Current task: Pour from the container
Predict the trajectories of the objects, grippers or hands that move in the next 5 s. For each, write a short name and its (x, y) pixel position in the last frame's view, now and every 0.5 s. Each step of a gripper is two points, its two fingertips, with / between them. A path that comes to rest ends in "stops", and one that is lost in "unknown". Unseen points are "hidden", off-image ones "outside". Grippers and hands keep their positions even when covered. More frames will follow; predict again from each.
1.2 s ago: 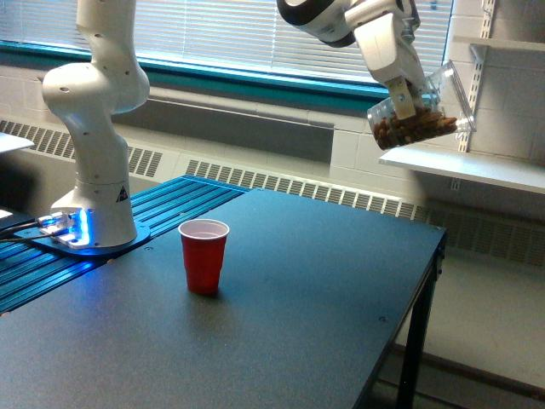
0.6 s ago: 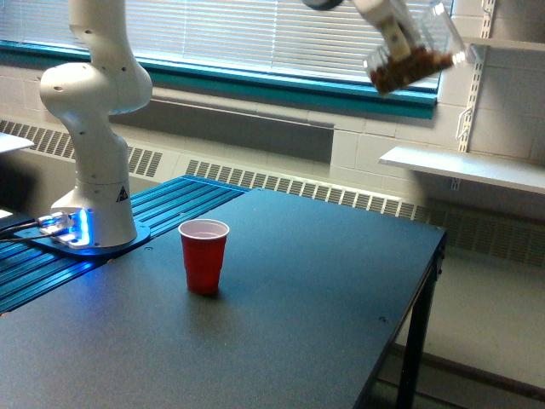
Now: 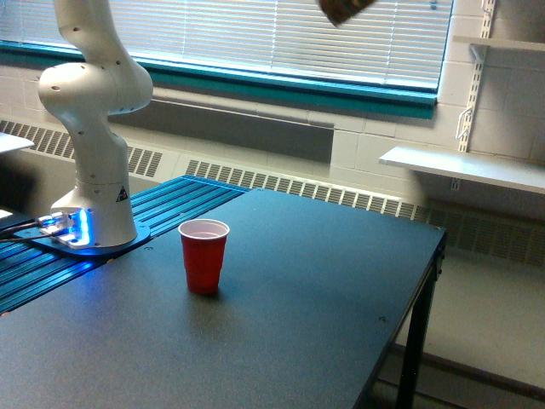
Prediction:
clear plastic container: hidden hidden (277, 26) (238, 42) (216, 71) (210, 85) (204, 99) (198, 108) (189, 112) (182, 116) (180, 122)
brown almonds: (344, 4) (302, 21) (267, 44) (226, 61) (205, 89) (199, 102) (193, 114) (187, 123) (178, 126) (172, 128) (173, 136)
gripper: outside outside (276, 34)/(279, 36) (232, 50)/(236, 52) (210, 82)/(213, 84) (205, 94)/(207, 95) (198, 107)/(201, 108) (194, 115)/(196, 116) (185, 118)/(187, 119) (177, 121)/(179, 122) (176, 129)/(178, 130)

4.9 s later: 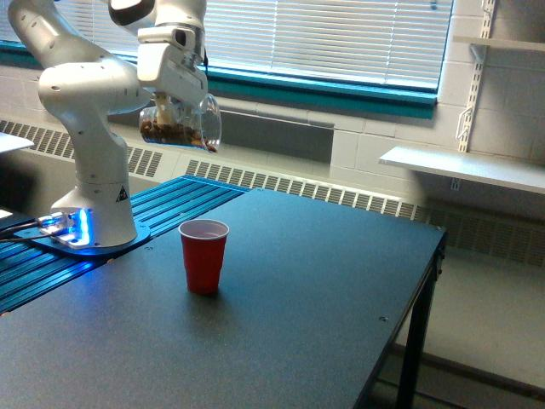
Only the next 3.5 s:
clear plastic container: (181, 121) (179, 127) (169, 130) (168, 134) (171, 143) (171, 150) (169, 154) (170, 158)
brown almonds: (173, 135) (172, 140) (165, 141) (165, 146) (170, 155) hidden hidden hidden
gripper: (176, 127)/(178, 128) (176, 133)/(178, 133) (164, 133)/(166, 134) (162, 134)/(164, 135) (167, 143)/(169, 144) (166, 149)/(168, 150) (164, 153)/(166, 154) (165, 158)/(166, 159)

